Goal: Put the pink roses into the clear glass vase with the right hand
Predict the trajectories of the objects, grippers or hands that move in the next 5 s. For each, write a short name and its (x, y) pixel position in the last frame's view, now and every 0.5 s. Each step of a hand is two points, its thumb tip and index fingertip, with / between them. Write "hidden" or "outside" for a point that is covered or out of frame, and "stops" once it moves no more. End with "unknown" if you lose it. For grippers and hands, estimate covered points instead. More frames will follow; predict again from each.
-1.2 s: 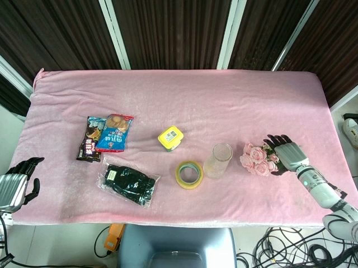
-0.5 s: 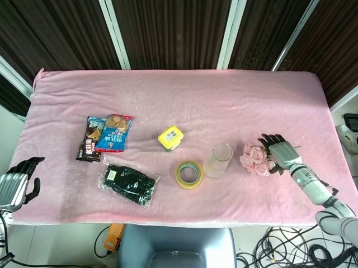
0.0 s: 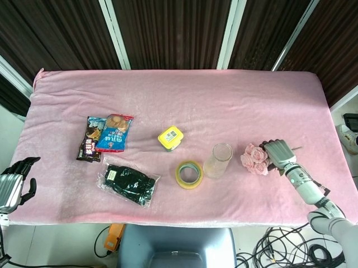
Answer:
pink rose bouquet: (266, 159) (277, 147) (276, 141) (264, 142) (250, 142) (237, 135) (229, 136) (230, 137) (232, 139) (231, 140) (233, 142)
right robot hand: (268, 169)/(260, 146) (281, 155)/(277, 131) (285, 150)/(281, 122) (276, 150)/(270, 121) (262, 148)/(253, 120) (249, 141)/(239, 115) (240, 141)/(230, 116) (239, 145)/(230, 119) (239, 147)/(231, 121) (232, 153)/(222, 113) (232, 159)/(230, 119)

